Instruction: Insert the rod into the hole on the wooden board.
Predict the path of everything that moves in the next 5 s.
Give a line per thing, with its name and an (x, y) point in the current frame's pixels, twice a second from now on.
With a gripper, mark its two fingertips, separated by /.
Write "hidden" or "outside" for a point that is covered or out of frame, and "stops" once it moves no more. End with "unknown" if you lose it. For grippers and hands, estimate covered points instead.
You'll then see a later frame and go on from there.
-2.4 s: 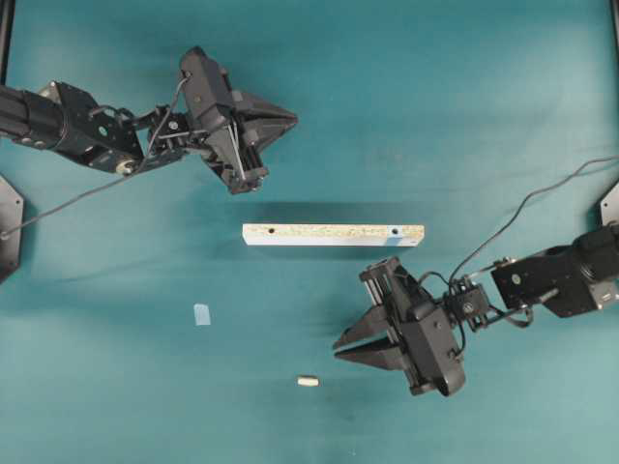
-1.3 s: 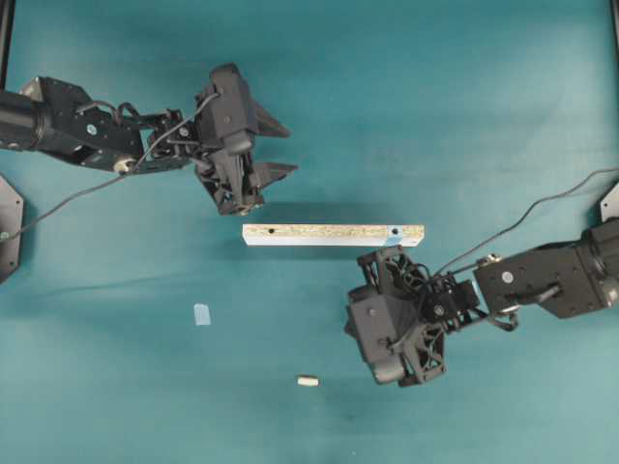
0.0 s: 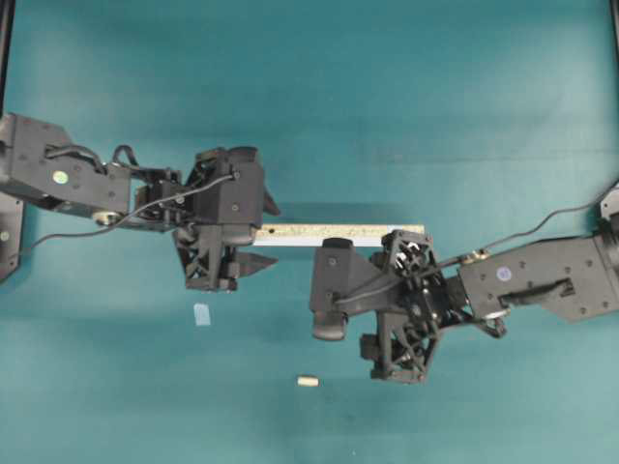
robot's left gripper: (273, 204)/(271, 265) (288, 206)/(286, 264) (289, 202)/(288, 259) (289, 202)/(289, 259) (289, 202)/(289, 259) (289, 202)/(289, 259) (287, 204)/(286, 261) (284, 205)/(284, 262) stops
robot's right gripper: (349, 341)/(358, 291) (323, 357)/(332, 306) (288, 378)/(298, 327) (278, 396)/(289, 344) (280, 398)/(290, 348) (278, 399)/(288, 350) (278, 399)/(288, 350) (279, 400)/(289, 352) (278, 399)/(287, 354) (279, 396)/(287, 356) (280, 387)/(284, 367)

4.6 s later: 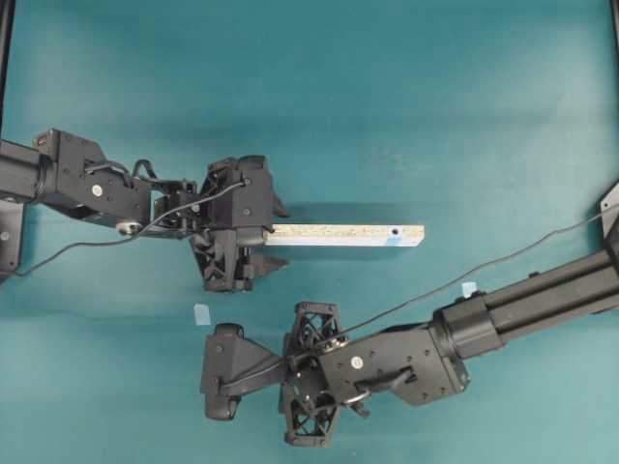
short wooden rod: hidden hidden hidden hidden hidden hidden hidden (329, 257) (353, 238) (377, 228) (395, 219)
robot's right gripper: (280, 390)/(286, 363) (281, 386)/(285, 367) (282, 388)/(285, 371) (283, 385)/(285, 379) (264, 364)/(266, 357) (253, 327)/(254, 320) (296, 290)/(297, 283) (330, 259)/(329, 251) (349, 245)/(347, 237) (386, 226)/(385, 219) (404, 222)/(403, 215)

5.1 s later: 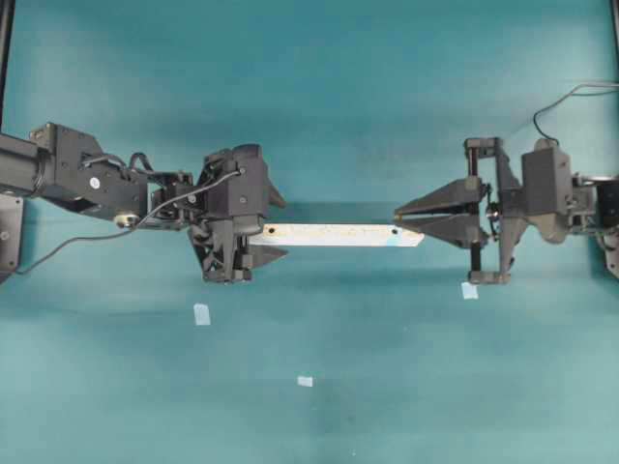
short wooden rod: (398, 218) (396, 218) (394, 218) (394, 219) (394, 219) (390, 222) (385, 224) (386, 225) stops
robot's left gripper: (279, 200)/(281, 255) (279, 199)/(281, 254) (276, 206)/(277, 250) (277, 216)/(277, 248) (277, 222)/(277, 243) stops
robot's right gripper: (402, 224)/(401, 217) (397, 226)/(397, 219) (397, 223)/(397, 216) (397, 223)/(397, 216) (397, 223)/(397, 216) (392, 226)/(391, 219) (387, 229)/(387, 223) (389, 232)/(388, 225) (389, 234)/(389, 227) (392, 232)/(392, 226) (396, 234)/(395, 228)

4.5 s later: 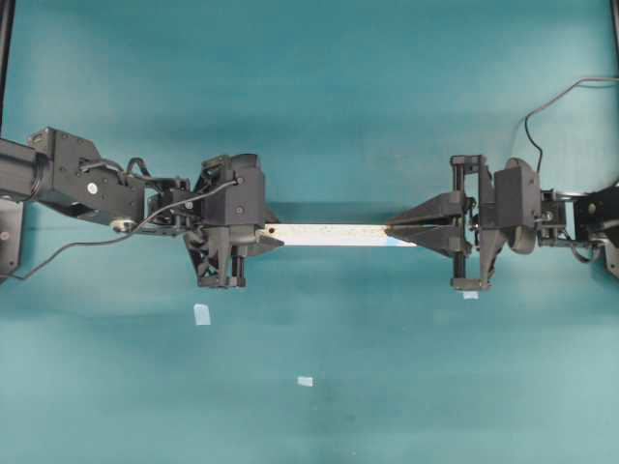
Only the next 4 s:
robot's right gripper: (392, 232)/(392, 226) (396, 234)/(395, 228) (399, 240)/(399, 234) (401, 241)/(401, 235) (401, 245)/(401, 239) (407, 247)/(407, 241) (405, 258)/(406, 231) (411, 255)/(411, 225) (416, 236)/(415, 203)

